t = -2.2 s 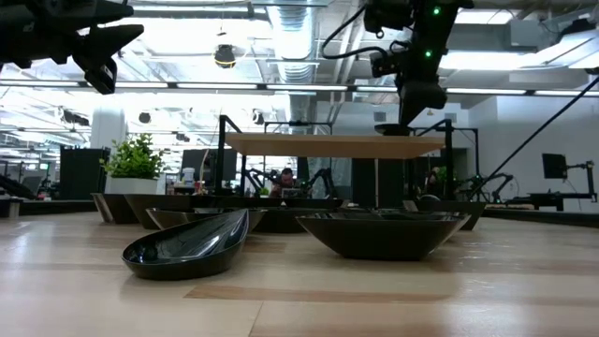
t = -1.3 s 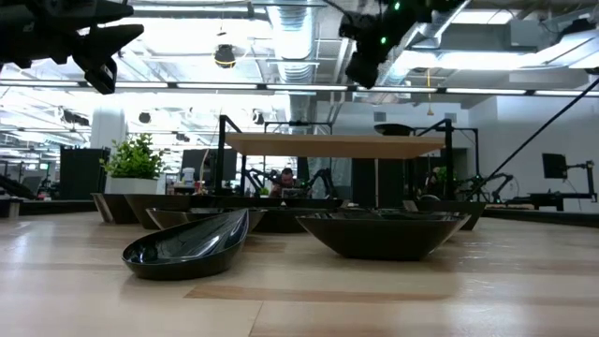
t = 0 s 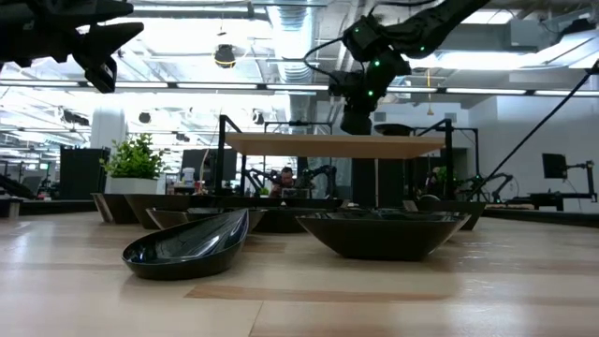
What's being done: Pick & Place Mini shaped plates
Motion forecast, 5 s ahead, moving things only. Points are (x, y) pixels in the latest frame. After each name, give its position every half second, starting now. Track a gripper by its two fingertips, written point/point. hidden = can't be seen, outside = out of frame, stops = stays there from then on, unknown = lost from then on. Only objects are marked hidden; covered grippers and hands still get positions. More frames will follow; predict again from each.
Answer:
robot's right gripper: (343, 124)/(343, 124) (343, 128)/(343, 128) (344, 125)/(344, 125) (347, 125)/(347, 125) (351, 118)/(351, 118) (357, 117)/(357, 117) (363, 110)/(363, 110) (381, 80)/(381, 80) (384, 96)/(384, 96) (392, 99)/(392, 99) (400, 98)/(400, 98)

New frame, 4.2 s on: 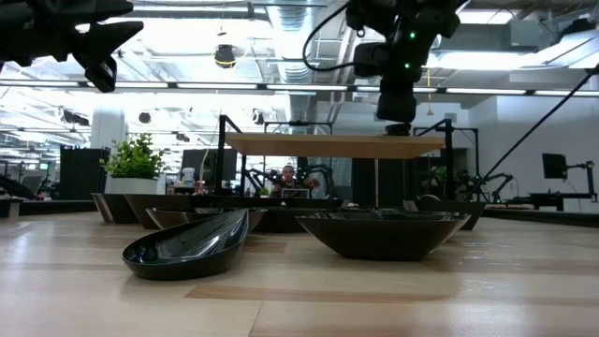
robot's right gripper: (387, 96)/(387, 96) (394, 98)/(394, 98) (403, 98)/(403, 98) (404, 69)/(404, 69) (416, 59)/(416, 59) (419, 46)/(419, 47) (333, 44)/(335, 54) (228, 134)/(244, 143) (230, 160)/(248, 169) (236, 171)/(253, 180) (238, 173)/(253, 181)

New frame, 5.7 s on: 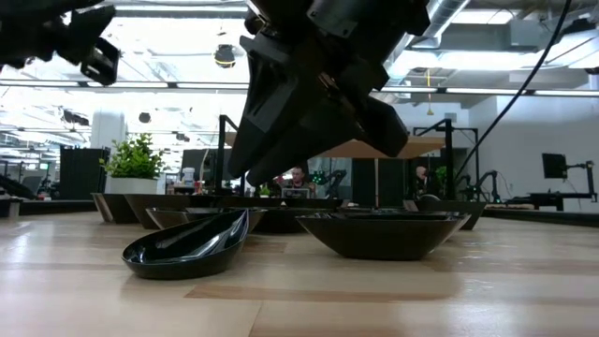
black teardrop dish: (188, 248) (188, 248) (188, 248) (188, 248) (188, 248) (193, 247) (196, 248) (197, 248) (254, 247) (267, 246) (305, 186)
shallow black bowl: (384, 235) (384, 235) (384, 235) (384, 235) (384, 235) (422, 237) (447, 238) stops
robot's left gripper: (108, 75)/(90, 65) (110, 104)/(92, 95) (110, 102)/(92, 94) (110, 101)/(92, 92) (111, 99)/(92, 90) (111, 98)/(92, 89) (111, 96)/(92, 87) (111, 93)/(93, 84) (111, 90)/(93, 81) stops
robot's right gripper: (238, 173)/(252, 181) (252, 188)/(265, 194) (247, 141)/(252, 144) (233, 185)/(245, 189) (226, 177)/(261, 189) (229, 231)/(271, 236) (222, 222)/(260, 229) (244, 228)/(258, 230) (250, 229)/(251, 229) (262, 226)/(263, 226) (289, 162)/(289, 162)

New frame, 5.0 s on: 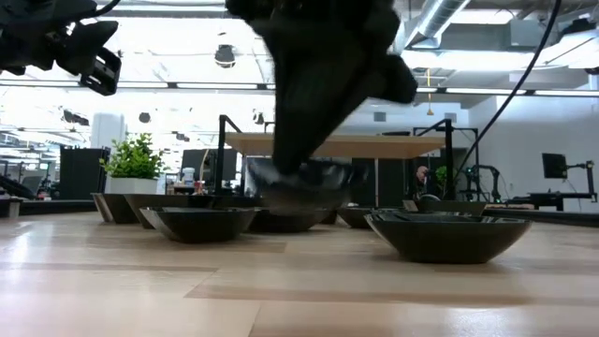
black teardrop dish: (305, 186) (337, 30) hidden hidden hidden (389, 88) (393, 108) (397, 125) (396, 133) stops
robot's left gripper: (111, 88)/(93, 79) (111, 87)/(93, 77) (111, 86)/(93, 77) (111, 86)/(93, 77) (111, 85)/(93, 75) (111, 81)/(93, 71) (111, 78)/(93, 68) stops
robot's right gripper: (289, 162)/(289, 162) (309, 41)/(309, 41) outside (391, 18)/(391, 18) (382, 54)/(383, 54) (386, 98)/(386, 98) (390, 120)/(390, 121) (390, 120)/(390, 120) (389, 120)/(391, 121) (387, 85)/(389, 88) (403, 108)/(403, 111)

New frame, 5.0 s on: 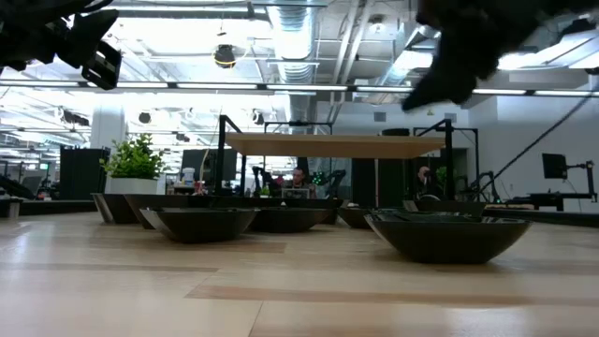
black square cup: (446, 215) (446, 215) (446, 215) (446, 215) (446, 215) (446, 215) (446, 215) (446, 215) (444, 211) (442, 205) (429, 187)
robot's left gripper: (111, 76)/(93, 66) (111, 76)/(93, 65) (111, 75)/(93, 64) (111, 73)/(93, 63) (130, 87)/(118, 78) (134, 98)/(122, 90) (134, 96)/(122, 88) (134, 95)/(122, 86) (134, 93)/(122, 84) stops
robot's right gripper: (403, 108)/(403, 111) (422, 155)/(420, 153) (442, 155)/(438, 152) (452, 165)/(447, 161) (452, 164)/(446, 161) (466, 153)/(460, 152) (466, 178)/(459, 176) (465, 216)/(454, 207) (453, 206)/(448, 202) (448, 204)/(448, 204) (442, 175)/(442, 175)

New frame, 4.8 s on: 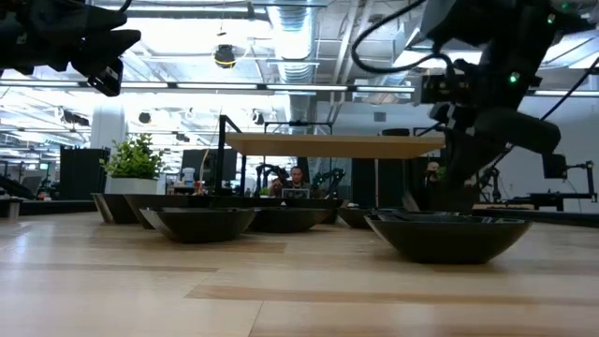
black square cup: (441, 202) (410, 163) (380, 125) (341, 92) (277, 92) (265, 120) (261, 124) (260, 123) (260, 126) stops
robot's left gripper: (134, 90)/(122, 81) (134, 90)/(122, 81) (134, 90)/(122, 81) (134, 89)/(122, 80) (134, 87)/(122, 78) (134, 86)/(122, 77) (134, 85)/(122, 76) (134, 83)/(122, 74) (134, 82)/(122, 73) (134, 81)/(122, 71) (134, 74)/(121, 64)
robot's right gripper: (445, 188)/(445, 188) (447, 173)/(447, 173) (420, 116)/(420, 116) (341, 78)/(341, 78) (275, 81)/(275, 81) (268, 110)/(268, 110) (265, 115)/(265, 115) (263, 113)/(264, 113) (264, 114)/(264, 113) (293, 71)/(293, 72) (355, 28)/(351, 34)

